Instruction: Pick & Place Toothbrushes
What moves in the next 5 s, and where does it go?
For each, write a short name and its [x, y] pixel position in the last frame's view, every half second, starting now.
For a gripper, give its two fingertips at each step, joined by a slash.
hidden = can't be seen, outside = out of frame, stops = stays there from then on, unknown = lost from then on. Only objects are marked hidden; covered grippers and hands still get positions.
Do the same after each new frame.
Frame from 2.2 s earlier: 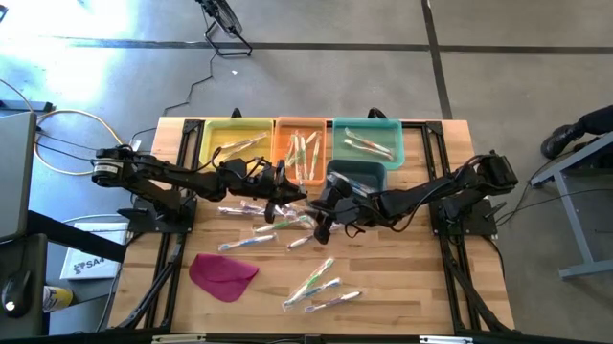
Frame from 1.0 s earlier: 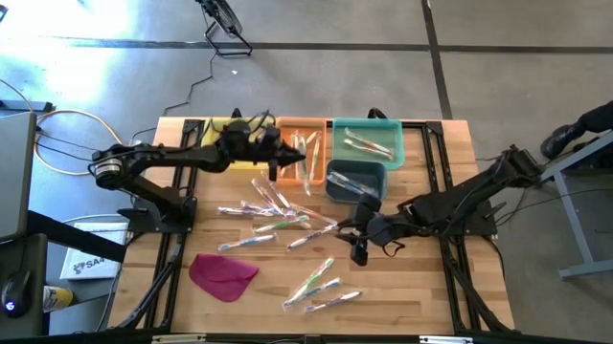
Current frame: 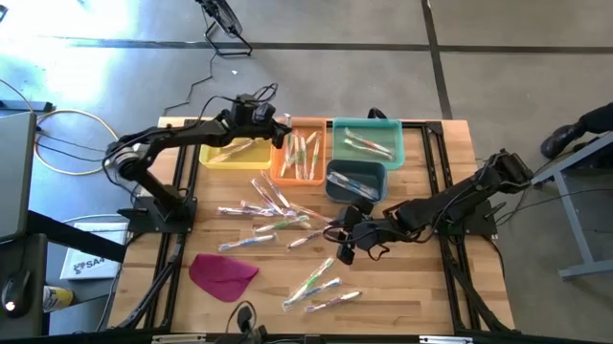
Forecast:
wrapped green toothbrush: [292, 142] [295, 148] [296, 151] [296, 151] [296, 151] [294, 151] [294, 152] [293, 154] [298, 157] stops
robot's left gripper: [291, 129]/[292, 130] [291, 135]/[292, 135] [291, 137]/[292, 138] [291, 138]/[292, 138] [291, 138]/[292, 138] [289, 137]/[293, 139] [290, 135]/[295, 138] [294, 137]/[298, 140] [293, 131]/[297, 136] [289, 136]/[293, 140] [303, 145]/[305, 151]

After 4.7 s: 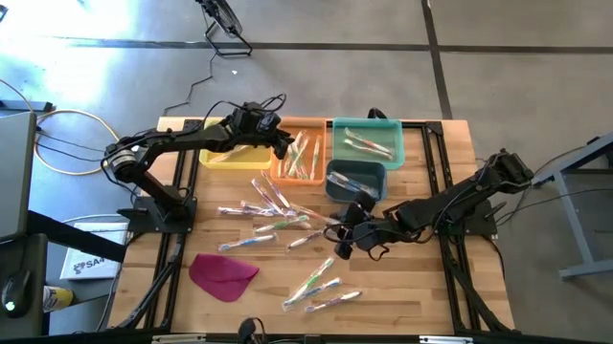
robot's left gripper: [291, 136]/[295, 141] [308, 154]/[310, 161] [310, 162]/[311, 171] [289, 168]/[290, 177] [277, 179]/[278, 188] [269, 187]/[269, 197] [264, 188]/[265, 197] [261, 187]/[262, 197] [261, 188]/[261, 198] [262, 195]/[261, 205] [257, 203]/[255, 212]
robot's right gripper: [327, 224]/[331, 217] [327, 224]/[331, 216] [328, 224]/[331, 217] [331, 220]/[334, 212] [340, 214]/[343, 205] [351, 208]/[353, 199] [345, 218]/[348, 209] stops

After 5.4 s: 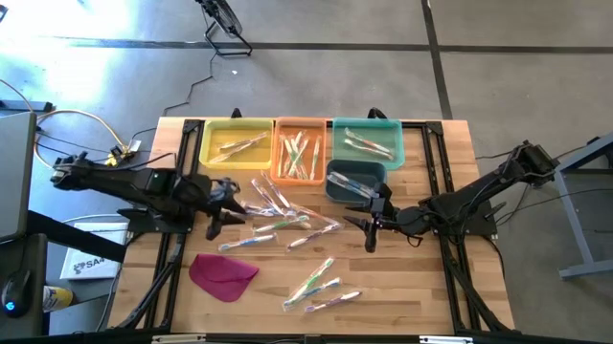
wrapped blue toothbrush: [248, 242] [248, 242] [248, 242] [248, 241] [247, 242] [249, 247] [262, 236] [277, 211] [284, 198] [287, 195] [290, 191]
robot's left gripper: [247, 214]/[245, 222] [244, 234]/[244, 242] [241, 236]/[242, 244] [241, 237]/[242, 245] [241, 244]/[241, 246] [244, 249]/[244, 249] [254, 237]/[254, 237] [271, 212]/[271, 212] [282, 194]/[282, 194] stops
robot's right gripper: [344, 216]/[346, 208] [344, 216]/[346, 208] [344, 216]/[346, 208] [344, 216]/[346, 208] [344, 216]/[346, 208] [344, 216]/[346, 208] [344, 218]/[346, 210] [340, 213]/[342, 205] [324, 204]/[326, 196] [307, 205]/[310, 191] [293, 199]/[296, 186]

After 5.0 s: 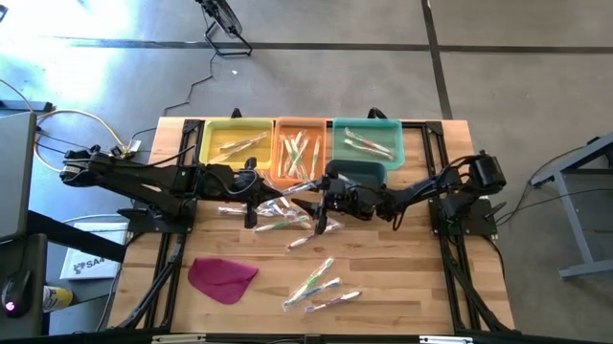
wrapped blue toothbrush: [290, 191] [290, 191] [289, 192] [288, 192] [289, 193] [308, 180] [329, 174] [350, 178] [355, 180] stops
robot's right gripper: [293, 199]/[296, 186] [294, 194]/[294, 191] [294, 194]/[294, 192] [294, 194]/[294, 193] [294, 195]/[294, 194] [307, 182]/[308, 181] [330, 170]/[331, 169] [354, 176]/[355, 176] [360, 181]/[360, 180] stops

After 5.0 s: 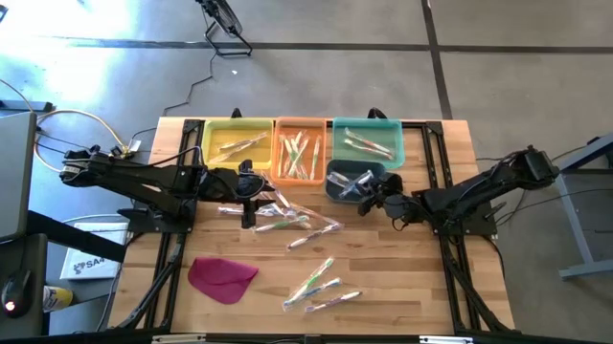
robot's left gripper: [275, 190]/[276, 200] [275, 190]/[276, 200] [275, 190]/[276, 200] [275, 190]/[276, 200] [280, 194]/[281, 203] [287, 191]/[288, 201] [286, 191]/[287, 201] [267, 203]/[267, 213] [249, 208]/[249, 218] [243, 201]/[244, 210] [238, 202]/[239, 211]
robot's right gripper: [356, 184]/[359, 182] [357, 179]/[363, 176] [356, 179]/[360, 176] [346, 194]/[348, 189] stops

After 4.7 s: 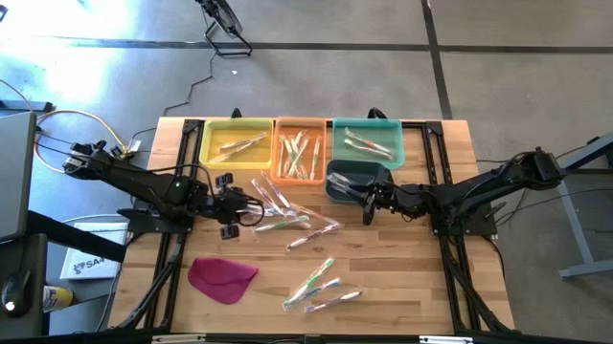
wrapped purple toothbrush: [246, 211] [246, 211] [246, 211] [246, 211] [246, 211] [246, 211] [246, 211] [246, 211] [248, 217] [258, 217] [270, 202]
robot's left gripper: [248, 201]/[249, 211] [236, 202]/[237, 211] [238, 197]/[240, 206] [236, 204]/[237, 212] [236, 206]/[238, 214] [236, 205]/[238, 214] [234, 206]/[236, 214] [233, 208]/[235, 216] [234, 220]/[234, 222] [245, 222]/[245, 223] [257, 208]/[257, 209]

